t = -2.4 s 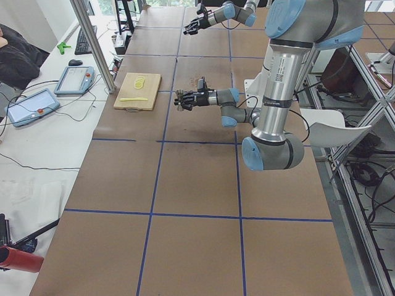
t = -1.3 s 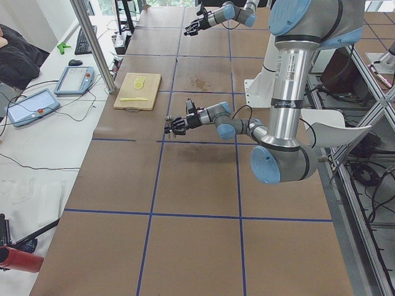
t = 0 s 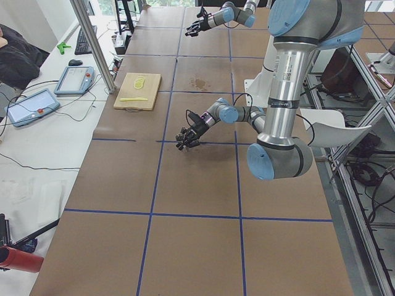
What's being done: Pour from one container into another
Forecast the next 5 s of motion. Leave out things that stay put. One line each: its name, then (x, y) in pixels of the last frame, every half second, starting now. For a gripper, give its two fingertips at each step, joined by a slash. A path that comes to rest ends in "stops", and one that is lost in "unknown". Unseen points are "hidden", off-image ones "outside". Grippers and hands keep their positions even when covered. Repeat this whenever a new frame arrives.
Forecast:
steel jigger: (181, 142) (184, 142) (187, 142) stops
robot's left gripper: (180, 150)/(177, 147) (183, 149)/(181, 146) (185, 149)/(182, 147) (185, 147)/(182, 145) (185, 147)/(182, 145) (185, 148)/(182, 145) (185, 148)/(182, 145) (185, 148)/(182, 145) (186, 148)/(182, 145) (188, 150)/(181, 143) (191, 150)/(182, 142)

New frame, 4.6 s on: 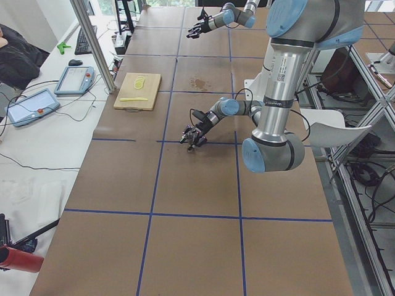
small clear glass: (189, 33) (191, 35) (193, 36) (195, 38) (197, 41) (199, 44) (201, 47) (203, 49) hidden hidden hidden
robot's left gripper: (189, 150)/(181, 143) (192, 150)/(182, 142) (197, 148)/(186, 140) (205, 144)/(195, 137) (210, 138)/(200, 131) (210, 127)/(200, 120) (202, 112)/(194, 105) (197, 105)/(190, 98) (192, 101)/(185, 94) (188, 98)/(182, 91) (186, 97)/(180, 90)
robot's right gripper: (187, 36)/(189, 31) (187, 36)/(189, 31) (190, 37)/(191, 33) (192, 39)/(194, 35) (193, 42)/(194, 37) (195, 46)/(197, 42) (198, 49)/(199, 45) (199, 51)/(200, 47) stops

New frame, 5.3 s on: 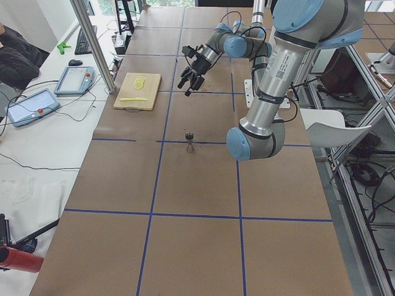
robot's left gripper: (186, 96)/(179, 89) (186, 95)/(179, 88) (186, 95)/(179, 88) (184, 87)/(180, 80) (173, 83)/(175, 76) (151, 94)/(161, 88) (132, 119)/(146, 112) (123, 160)/(141, 148) (149, 205)/(164, 188) (152, 212)/(166, 194) (161, 219)/(173, 199)
robot's right gripper: (201, 53)/(204, 46) (202, 50)/(205, 43) (203, 47)/(205, 41) (204, 40)/(206, 34) (201, 32)/(202, 25) (197, 22)/(198, 15) (198, 14)/(197, 8) (203, 9)/(201, 3) (206, 5)/outside stops

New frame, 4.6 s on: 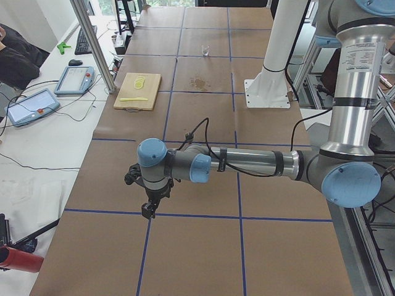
robot's left gripper: (153, 214)/(167, 196) (164, 218)/(174, 198) (168, 212)/(170, 190) (167, 214)/(169, 192) (167, 214)/(169, 192) (166, 213)/(169, 191) (166, 213)/(169, 191) (166, 213)/(169, 191) (167, 211)/(170, 189) (168, 209)/(171, 188) (170, 212)/(174, 190)

